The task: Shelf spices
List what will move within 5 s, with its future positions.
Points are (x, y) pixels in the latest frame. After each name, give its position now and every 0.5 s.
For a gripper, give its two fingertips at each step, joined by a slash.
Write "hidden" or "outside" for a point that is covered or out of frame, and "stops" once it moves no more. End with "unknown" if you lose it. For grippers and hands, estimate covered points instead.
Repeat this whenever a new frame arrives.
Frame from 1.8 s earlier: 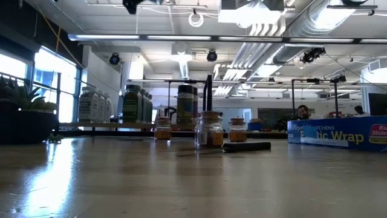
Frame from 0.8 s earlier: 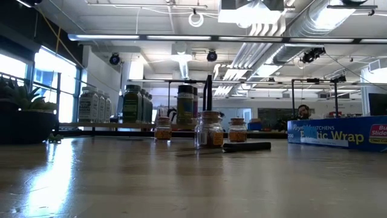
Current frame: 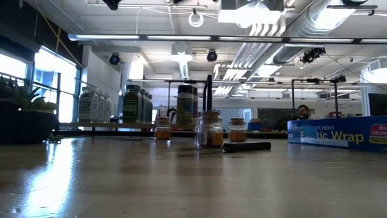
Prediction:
white spice bottle: hidden hidden (171, 28) (173, 30) (168, 31) (120, 48) (85, 82) (81, 98) (81, 101) stops
robot's left gripper: outside (155, 12)/outside (172, 37)/(161, 20) (179, 38)/(171, 18) (178, 39)/(172, 27) (114, 46)/(107, 41) (83, 83)/(78, 84) (83, 96)/(77, 98) (83, 97)/(77, 98) (83, 96)/(77, 98) (80, 94)/(74, 97)
robot's right gripper: outside (194, 26)/(196, 36) (191, 43)/(192, 54) (195, 48)/(196, 57) (195, 47)/(196, 57) (216, 12)/(218, 30) outside/(229, 12) outside/(233, 7) stops

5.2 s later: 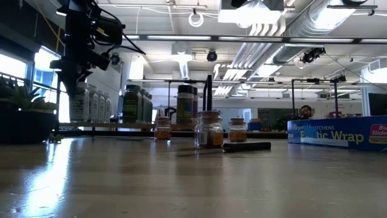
robot's left gripper: (79, 94)/(72, 97) (79, 90)/(73, 93) (79, 87)/(73, 91) (81, 78)/(76, 82) (103, 75)/(101, 74) (96, 88)/(93, 90) (95, 87)/(92, 89) (73, 78)/(73, 78) (82, 83)/(86, 82) (81, 86)/(85, 86) (96, 65)/(100, 63)
robot's right gripper: outside/(232, 7) outside/(231, 6) outside/(226, 4) outside/(226, 3) outside/(224, 3) outside/(225, 3) outside/(225, 3) outside/(225, 3) outside/(225, 3) outside/(225, 3) outside/(213, 6)

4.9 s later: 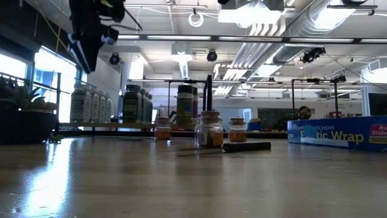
small corked jar of brown spice: (203, 130) (203, 130) (203, 130) (203, 130) (204, 131) (187, 102) (171, 73) (155, 53) (137, 36) (130, 30) (129, 28)
corked glass jar with barcode: (210, 130) (210, 130) (210, 130) (210, 130) (222, 130) stops
robot's left gripper: (88, 74)/(92, 72) (113, 33)/(116, 27) outside outside outside outside outside outside (119, 39)/(114, 32) (124, 41)/(119, 34) (125, 43)/(119, 36)
robot's right gripper: outside/(219, 4) (184, 33)/(192, 38) (168, 72)/(178, 75) (192, 96)/(210, 98) (195, 139)/(216, 137) (198, 139)/(211, 137) (178, 100)/(186, 102) (150, 56)/(157, 58) (129, 36)/(137, 37) (123, 30)/(131, 32) (121, 28)/(130, 30)

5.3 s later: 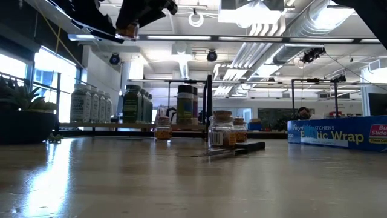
small corked jar of brown spice: (128, 27) (128, 26) (132, 37) (139, 57) (146, 78) (136, 64) (127, 32) (127, 25) (130, 29) (135, 35) (146, 48)
robot's left gripper: (125, 43)/(119, 37) (125, 43)/(120, 36) (125, 42)/(120, 36) (103, 29)/(96, 20) (96, 23)/(89, 14) (97, 25)/(90, 16) (116, 24)/(112, 18) (125, 27)/(120, 21) (126, 27)/(120, 21) (133, 27)/(129, 22) (133, 30)/(128, 25)
robot's right gripper: (119, 26)/(128, 28) (118, 24)/(127, 26) (115, 21)/(125, 23) (134, 50)/(144, 50) (138, 77)/(150, 77) (127, 70)/(138, 72) (117, 25)/(125, 29) (120, 26)/(127, 30) (123, 30)/(131, 34) (125, 32)/(132, 35) (126, 34)/(133, 38)

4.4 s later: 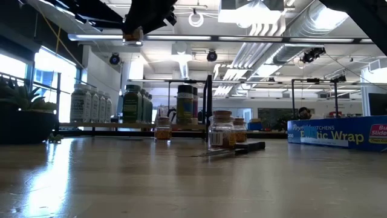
small corked jar of brown spice: (133, 33) (144, 45) (154, 58) (161, 72) (167, 83) (163, 87) (159, 90) (155, 97) (156, 104) (159, 108) (160, 113)
robot's left gripper: (129, 28)/(125, 22) (138, 28)/(134, 23) (115, 28)/(112, 23) (123, 40)/(123, 38) (126, 46)/(126, 45) stops
robot's right gripper: (124, 31)/(131, 34) (126, 33)/(133, 37) (148, 58)/(151, 59) (153, 90)/(156, 90) (164, 85)/(165, 86) (173, 90)/(175, 90) (157, 79)/(159, 78) (150, 93)/(152, 93) (152, 106)/(155, 105) (155, 107)/(158, 105) (157, 103)/(159, 98)

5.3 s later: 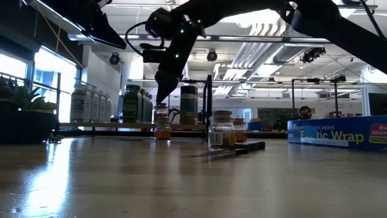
small corked jar with orange label: (163, 129) (163, 129) (159, 129) (154, 130) (154, 130) (154, 130) (154, 130) (154, 130) (154, 130) (153, 130) (159, 130)
tall black-capped spice bottle with yellow label: (188, 105) (194, 105) (198, 105) (198, 105) (197, 105) (194, 105) (190, 105) stops
robot's right gripper: (157, 101)/(159, 96) (158, 107)/(158, 105) (160, 118)/(161, 116) (175, 88)/(174, 85) (196, 86)/(197, 84) (194, 88)/(194, 87) (187, 87)/(188, 86) (180, 73)/(181, 73) (157, 108)/(157, 105) (155, 121)/(156, 118) (161, 102)/(157, 101)

